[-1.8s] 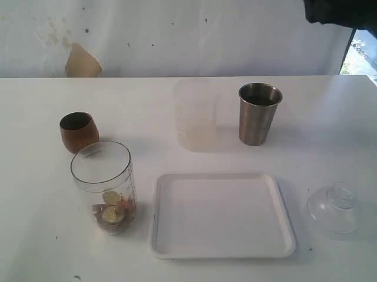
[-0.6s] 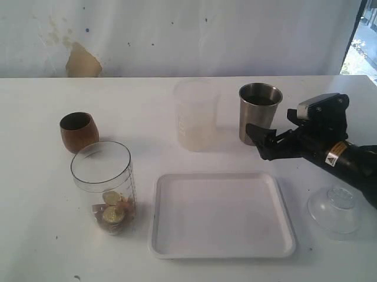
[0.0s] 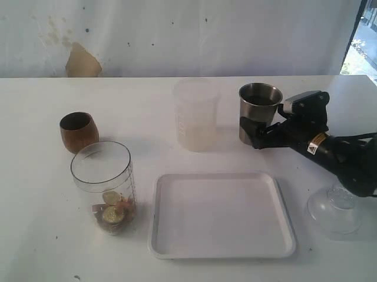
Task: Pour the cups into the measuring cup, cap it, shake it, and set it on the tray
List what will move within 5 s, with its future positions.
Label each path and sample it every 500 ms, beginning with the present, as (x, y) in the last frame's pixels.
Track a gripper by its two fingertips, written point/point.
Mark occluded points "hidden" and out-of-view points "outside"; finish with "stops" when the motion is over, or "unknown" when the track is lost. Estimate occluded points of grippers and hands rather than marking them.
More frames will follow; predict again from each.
clear domed lid: (334, 208) (327, 201) (323, 199) stops
robot's right gripper: (241, 120)/(276, 108) (228, 112)/(261, 99) (226, 112)/(259, 100) (232, 113)/(265, 98) (235, 119)/(267, 105) (234, 116)/(267, 102) (234, 109)/(265, 96) (238, 108)/(262, 97) (241, 104)/(266, 97) (238, 108)/(263, 98) (238, 104)/(263, 94)

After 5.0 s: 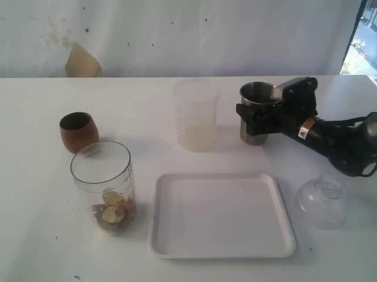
steel cup: (259, 112) (263, 94) (266, 61) (227, 52) (178, 71) (142, 91) (143, 93) (138, 86) (140, 94) (135, 103) (132, 106)
robot's right gripper: (238, 106)/(263, 95) (241, 86)/(267, 77) (243, 48)/(271, 39) (199, 44)/(228, 31) (142, 70)/(172, 51) (109, 94)/(139, 68) (115, 105)/(142, 73) (110, 91)/(138, 62) (113, 107)/(138, 73) (110, 111)/(135, 79) (106, 117)/(129, 83)

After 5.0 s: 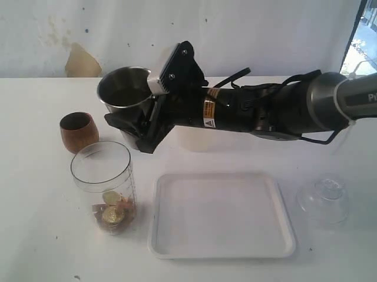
steel cup: (132, 106) (131, 104) (130, 103) (129, 101) (129, 100) (125, 99) (121, 102) (120, 101) (121, 102) (115, 105) (112, 103)
robot's right gripper: (106, 117)/(129, 83) (107, 121)/(127, 82) (109, 124)/(125, 82) (110, 125)/(124, 81) (110, 125)/(124, 81) (105, 124)/(119, 78) (100, 129)/(113, 82) (101, 130)/(111, 81) (104, 131)/(112, 81) (101, 135)/(105, 85) (99, 132)/(101, 81)

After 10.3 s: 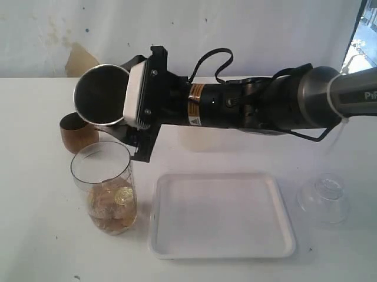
steel cup: (111, 97) (123, 70) (126, 103) (126, 95) (124, 112) (123, 121) (122, 106) (122, 92) (126, 107) (131, 119) (134, 122)
robot's right gripper: (93, 124)/(105, 76) (94, 72)/(127, 53) (101, 103)/(130, 85) (101, 95)/(131, 76) (98, 109)/(129, 88) (98, 126)/(127, 105) (99, 117)/(129, 95) (108, 90)/(143, 78) (108, 113)/(140, 95) (106, 119)/(136, 100) (111, 125)/(140, 104)

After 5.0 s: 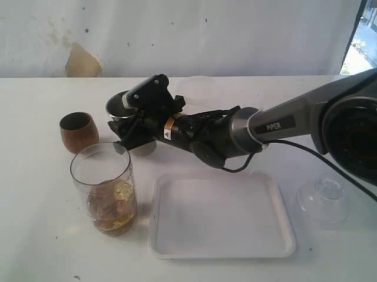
steel cup: (134, 122) (134, 118) (134, 120) (135, 125) (133, 127) stops
robot's right gripper: (111, 125)/(140, 104) (112, 118)/(141, 99) (111, 122)/(140, 103) (112, 126)/(141, 108) (109, 131)/(137, 110) (105, 135)/(141, 108) (101, 120)/(140, 94) (97, 101)/(138, 75) (85, 29)/(138, 5) outside (293, 99)/(310, 92)

